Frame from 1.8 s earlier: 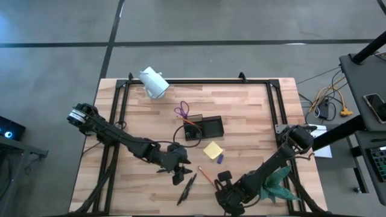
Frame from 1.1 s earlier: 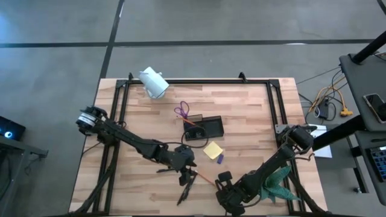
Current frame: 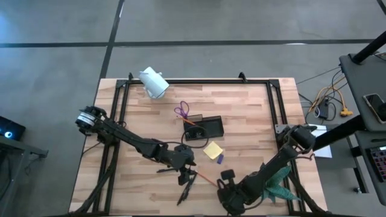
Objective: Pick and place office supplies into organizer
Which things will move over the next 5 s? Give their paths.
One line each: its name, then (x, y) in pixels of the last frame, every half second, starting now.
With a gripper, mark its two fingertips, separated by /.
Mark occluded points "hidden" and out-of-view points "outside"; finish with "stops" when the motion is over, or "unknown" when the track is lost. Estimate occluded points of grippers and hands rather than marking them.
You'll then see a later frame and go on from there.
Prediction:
robot's left gripper: (196, 165)/(197, 172) (196, 165)/(197, 172) (196, 165)/(197, 172) (196, 165)/(197, 172) (195, 165)/(196, 172) (195, 165)/(196, 172) (196, 164)/(196, 172) (197, 157)/(195, 165) (197, 165)/(194, 172) (197, 167)/(195, 172) (196, 168)/(195, 171)

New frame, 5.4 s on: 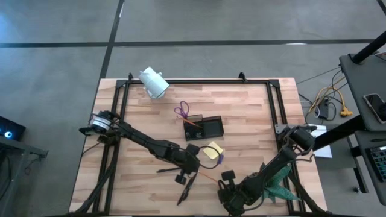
orange pencil: (206, 176) (199, 168) (184, 123) (186, 117) (191, 122) stops
robot's left gripper: (197, 170)/(197, 171) (192, 161)/(192, 161) (169, 112)/(169, 113) (167, 111)/(167, 112) (177, 114)/(177, 114) (179, 113)/(177, 115) (171, 122)/(168, 129) (161, 161)/(163, 169) (155, 176)/(158, 183) (152, 170)/(156, 176) (151, 168)/(155, 173)
robot's right gripper: (224, 193)/(224, 193) (226, 191)/(226, 190) (221, 183)/(221, 183) (220, 181)/(220, 181) (220, 182)/(220, 181) (220, 182)/(220, 182) (220, 182)/(220, 182) (207, 182)/(207, 182) (189, 178)/(189, 175) (185, 176)/(183, 168) (182, 168)/(181, 161)

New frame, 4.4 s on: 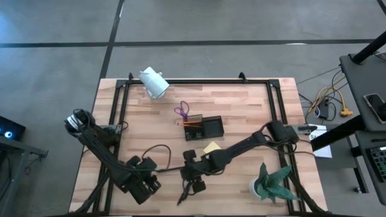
black pen: (171, 169) (171, 169) (171, 169) (170, 169) (169, 170) (168, 167) (151, 176) (147, 178) stops
robot's left gripper: (151, 171)/(156, 176) (151, 168)/(155, 174) (149, 167)/(153, 172) (154, 170)/(157, 175) (155, 170)/(158, 175) (157, 171)/(160, 176) (152, 160)/(155, 165) (138, 171)/(142, 175) (141, 171)/(145, 173) (141, 166)/(148, 167) (139, 171)/(144, 172)
robot's right gripper: (185, 177)/(184, 170) (181, 168)/(180, 160) (182, 169)/(181, 162) (182, 169)/(182, 164) (184, 169)/(183, 167) (184, 167)/(183, 167) (184, 161)/(184, 161) stops

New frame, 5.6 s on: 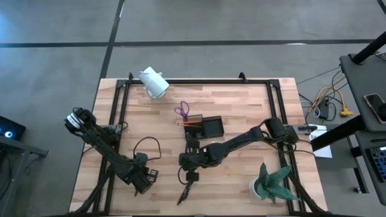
black pen: (141, 183) (149, 182) (152, 181) (152, 181) (151, 181) (149, 181) (151, 178) (157, 158) (184, 115) (194, 117) (195, 119)
robot's left gripper: (143, 173)/(144, 174) (148, 169)/(148, 169) (145, 167)/(145, 167) (147, 169)/(153, 171) (149, 172)/(153, 173) (150, 172)/(151, 172) (154, 171)/(154, 171) (169, 151)/(170, 152) (190, 107)/(190, 108) (199, 110)/(200, 110) (199, 113)/(200, 114)
robot's right gripper: (184, 161)/(184, 161) (184, 160)/(184, 160) (188, 156)/(188, 156) (190, 161)/(191, 157) (190, 163)/(192, 156) (190, 162)/(192, 156) (190, 162)/(192, 156) (195, 154)/(197, 148) (210, 143)/(214, 138) (214, 140)/(218, 136) (215, 141)/(219, 137)

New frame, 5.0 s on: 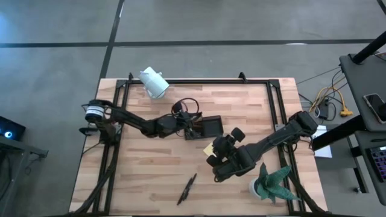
robot's left gripper: (199, 113)/(200, 114) (196, 116)/(197, 118) (195, 115)/(198, 122) (184, 137)/(187, 144) (177, 170)/(179, 175) (178, 189)/(180, 196) (172, 199)/(173, 206) (176, 196)/(178, 204) (176, 199)/(178, 206) (178, 193)/(181, 199) (179, 193)/(182, 199)
robot's right gripper: (215, 141)/(219, 137) (215, 142)/(219, 138) (216, 144)/(220, 139) (220, 154)/(223, 150) (221, 172)/(224, 167) (212, 184)/(214, 179) (208, 204)/(212, 200) (213, 207)/(215, 202) (204, 190)/(202, 184) (202, 183)/(198, 179) (195, 180)/(192, 176)

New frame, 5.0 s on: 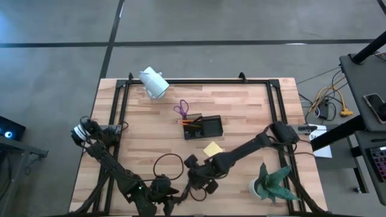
black pen: (189, 187) (189, 187) (189, 187) (189, 187) (184, 186) (182, 186) (183, 174) (187, 170) stops
black pen: (184, 192) (184, 192) (184, 192) (184, 192) (179, 186) stops
robot's left gripper: (179, 193)/(182, 199) (179, 193)/(182, 199) (179, 193)/(182, 199) (179, 193)/(182, 199) (179, 193)/(182, 199) (179, 193)/(182, 200) (175, 178)/(177, 186) (175, 176)/(175, 185) (175, 168)/(175, 177) (178, 165)/(179, 173) (181, 166)/(182, 175)
robot's right gripper: (195, 180)/(192, 176) (197, 180)/(194, 175) (194, 181)/(191, 177) (198, 180)/(196, 176) (198, 180)/(197, 178) (196, 182)/(195, 182) (197, 172)/(197, 172) (201, 169)/(201, 169) stops

